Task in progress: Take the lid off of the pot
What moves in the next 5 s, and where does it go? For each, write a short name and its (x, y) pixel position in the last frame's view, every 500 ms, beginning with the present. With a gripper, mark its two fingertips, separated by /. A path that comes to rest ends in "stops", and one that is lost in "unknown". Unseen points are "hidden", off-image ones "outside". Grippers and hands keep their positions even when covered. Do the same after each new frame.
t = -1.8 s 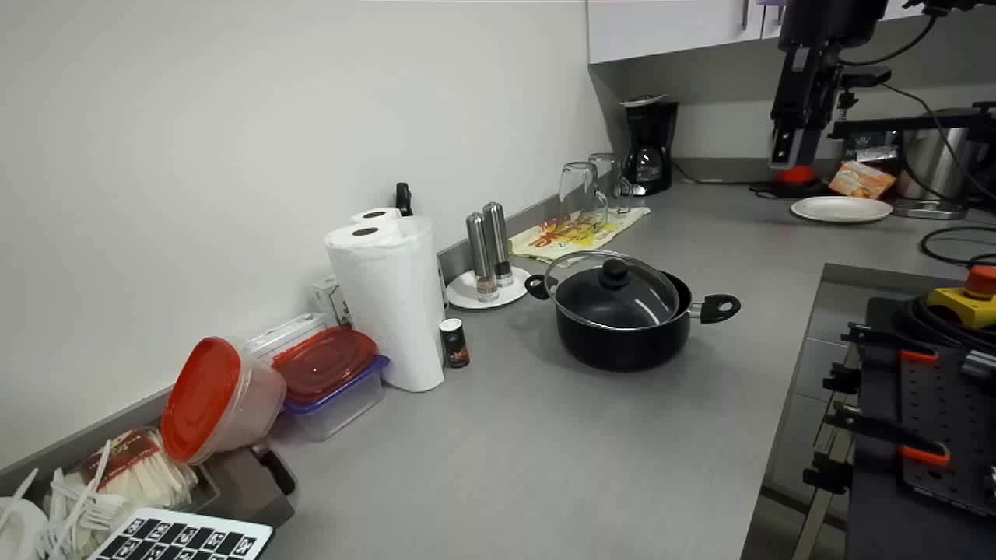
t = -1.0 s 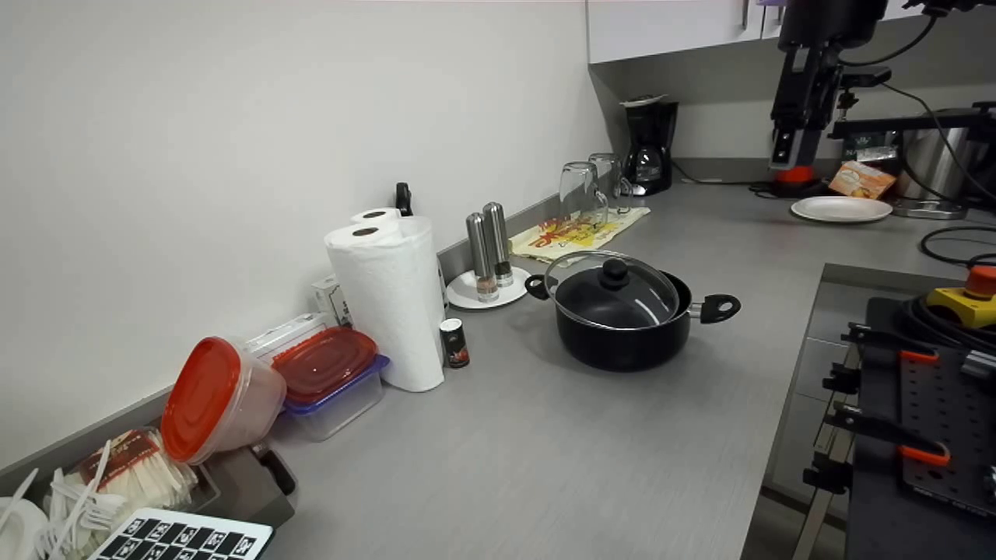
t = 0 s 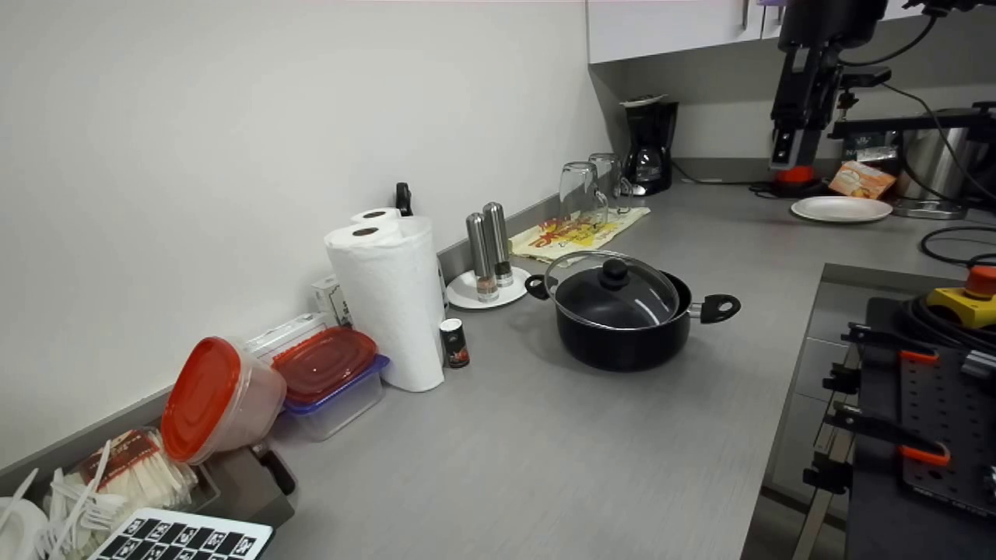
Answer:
gripper: (799, 165)/(780, 170) (799, 164)/(779, 169) (774, 103)/(749, 107) (718, 107)/(693, 114) (686, 169)/(661, 182) (655, 195)/(631, 209) (628, 214)/(604, 229) (624, 237)/(601, 255) (625, 236)/(600, 253) (627, 240)/(601, 256) (625, 253)/(600, 270)

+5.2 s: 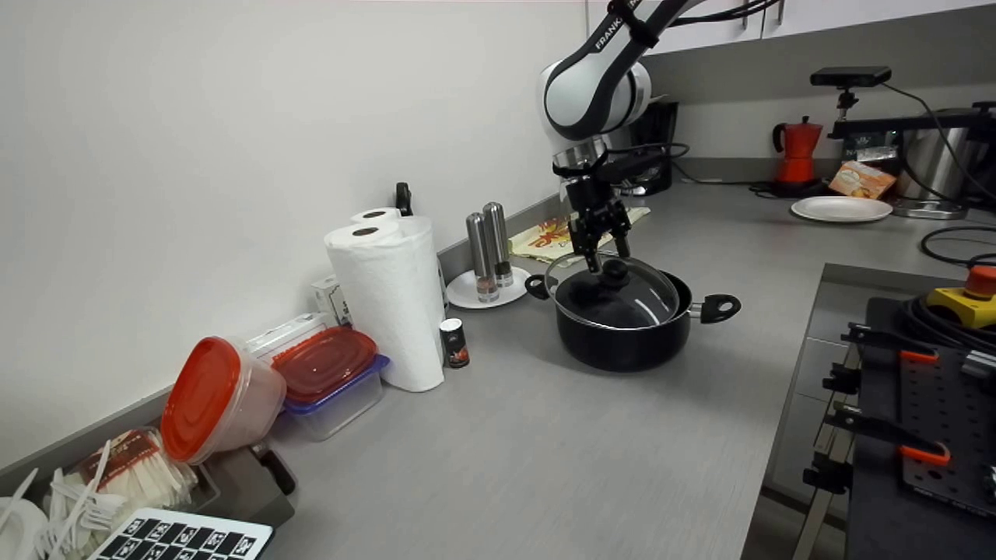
glass pot lid with black knob: (612, 289) (612, 289) (605, 279) (598, 268) (591, 257) (559, 237) (540, 268) (543, 342) (543, 411) (534, 445) (526, 476)
gripper: (625, 258)/(600, 275) (629, 261)/(604, 278) (626, 268)/(612, 278) (624, 267)/(612, 276) (608, 233)/(597, 243) (577, 204)/(569, 216) (553, 228)/(552, 245) (542, 301)/(548, 324) (538, 361)/(551, 384) (523, 398)/(538, 423) (518, 422)/(532, 449)

